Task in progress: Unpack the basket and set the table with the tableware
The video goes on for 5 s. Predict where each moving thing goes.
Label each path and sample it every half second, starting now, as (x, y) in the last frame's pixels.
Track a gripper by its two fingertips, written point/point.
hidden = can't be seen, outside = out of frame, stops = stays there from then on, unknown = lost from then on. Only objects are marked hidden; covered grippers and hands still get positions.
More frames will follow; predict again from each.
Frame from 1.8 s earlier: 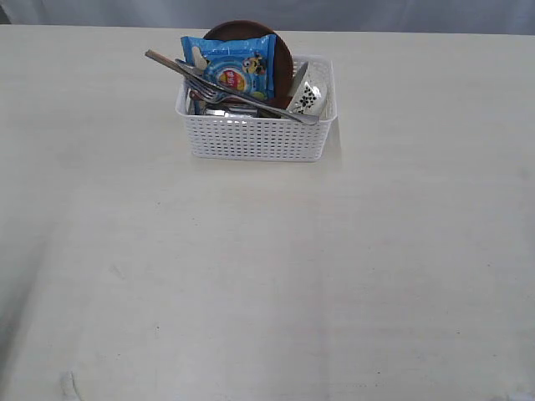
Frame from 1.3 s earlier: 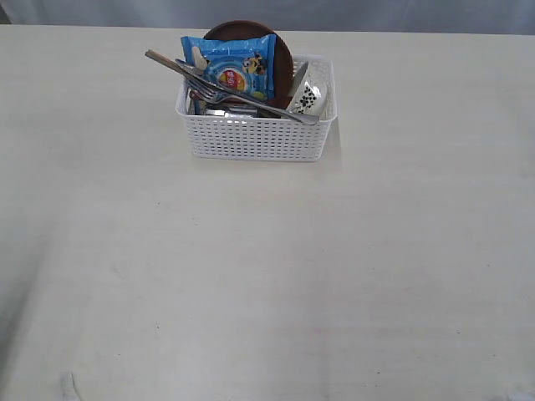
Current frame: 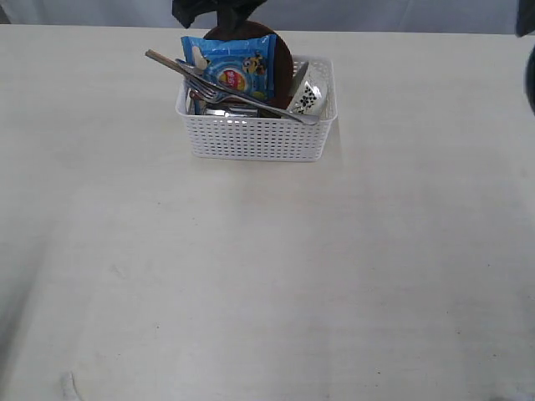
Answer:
silver fork: (248, 101) (248, 101) (251, 101) (254, 92) (238, 58) (191, 98) (149, 186) (148, 210) (137, 225) (141, 227) (146, 235)
robot's right gripper: (227, 30)/(227, 30) (217, 78)/(232, 60) (247, 110)/(259, 96) (245, 105)/(247, 103) (235, 38)/(238, 36) (134, 135)/(139, 134) (149, 187)/(153, 187) (152, 200)/(156, 201) (131, 223)/(135, 223) (144, 223)/(148, 223) (129, 223)/(161, 225)

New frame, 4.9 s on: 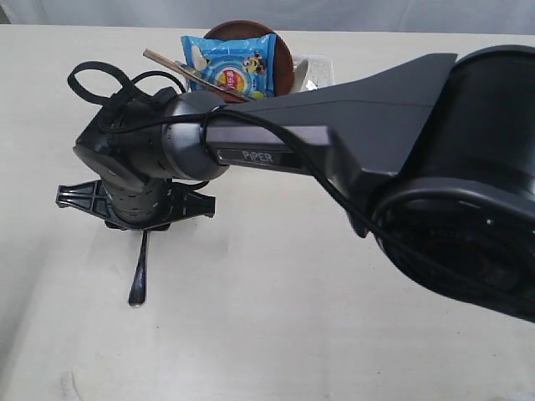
silver table knife: (230, 89) (230, 89) (230, 89) (230, 89) (229, 89) (226, 85) (228, 84) (230, 87) (230, 90) (228, 96) (228, 100)
dark red wooden spoon: (244, 100) (244, 100) (244, 100) (244, 100) (243, 101) (239, 100) (239, 101) (241, 103) (239, 109) stops
wooden chopstick: (210, 87) (210, 87) (210, 87) (210, 87) (208, 86) (206, 85) (208, 86) (210, 96) stops
white plastic basket: (257, 113) (257, 113) (257, 113) (257, 113) (256, 113) (252, 112) (252, 114) (247, 123) stops
robot's right gripper: (134, 224)/(156, 225) (116, 158)/(157, 153) (204, 56)/(237, 36) (212, 81)/(235, 62) (192, 79)/(214, 63) (189, 92)/(211, 76) (201, 92)/(208, 86) (204, 62)/(207, 59) (207, 107)/(223, 92) (210, 99)/(220, 91) (214, 87)/(214, 87)

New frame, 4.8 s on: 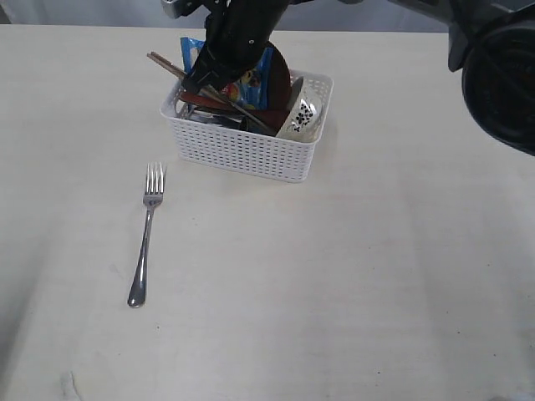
silver table knife: (228, 100) (228, 100) (228, 96) (225, 79) (205, 43) (121, 63) (67, 185) (94, 222) (112, 237) (112, 240) (119, 239)
robot's right gripper: (214, 87)/(214, 87) (209, 86)/(209, 86) (208, 99)/(212, 95) (206, 74)/(207, 73) outside (97, 4)/(99, 4) (46, 170)/(47, 170) (106, 188)/(107, 188) (115, 208)/(116, 208) stops

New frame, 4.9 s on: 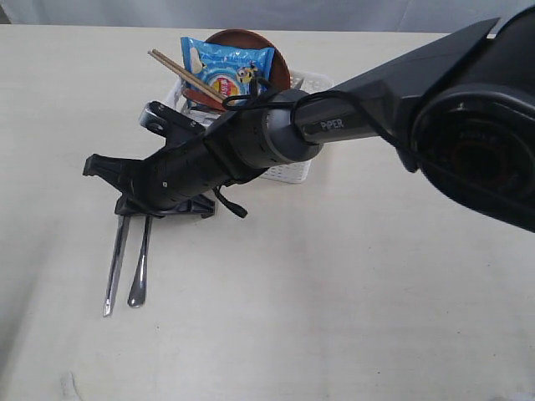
robot's right gripper: (118, 209)/(119, 210) (118, 203)/(119, 203) (107, 197)/(128, 207) (58, 184)/(77, 189) (87, 173)/(91, 173) (75, 184)/(79, 183) (83, 195)/(87, 194) (103, 187)/(107, 186) (110, 184)/(114, 183) (78, 135)/(81, 134) (87, 76)/(90, 74)

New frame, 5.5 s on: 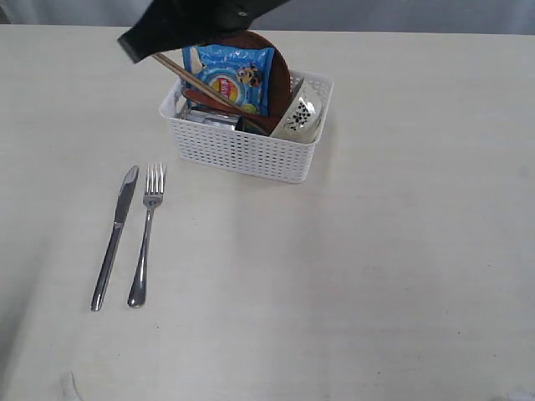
dark red wooden spoon: (235, 109) (235, 109) (235, 109) (235, 109) (235, 109) (237, 109) (233, 96) (231, 74) (241, 31) (304, 18) (388, 75)
wooden chopstick: (212, 92) (212, 92) (212, 92) (212, 92) (212, 92) (215, 88) (212, 68) (211, 44) (233, 15) (303, 10) (394, 74)
wooden chopstick: (209, 94) (209, 94) (209, 94) (209, 94) (209, 94) (210, 92) (204, 69) (207, 89) (209, 95) stops
robot's right gripper: (186, 22)/(189, 20) outside (217, 30)/(244, 15) (194, 87)/(215, 68) (181, 103)/(207, 78) (184, 108)/(208, 89) (180, 63)/(186, 58) (170, 25)/(176, 21) outside outside (377, 19)/(386, 18)

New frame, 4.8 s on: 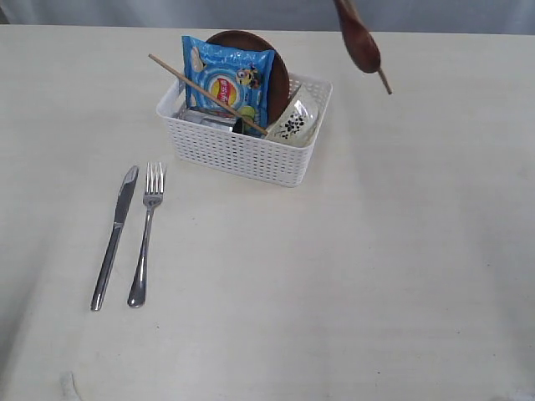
dark red wooden spoon: (349, 15) (448, 164) (437, 178) (428, 186) (423, 183) stops
wooden chopstick: (352, 11) (457, 170) (449, 181) (438, 181) stops
wooden chopstick: (209, 95) (209, 95) (209, 95) (209, 95) (209, 95) (209, 95) (209, 95) (208, 89) (210, 52) (295, 9) (405, 2)
robot's right gripper: outside (423, 142)/(431, 142) (419, 156)/(426, 157) (404, 146)/(430, 150) (408, 99)/(436, 103) (256, 60)/(282, 54) (166, 90)/(191, 79) (186, 104)/(207, 92) (185, 42)/(189, 40) outside (441, 69)/(446, 69)

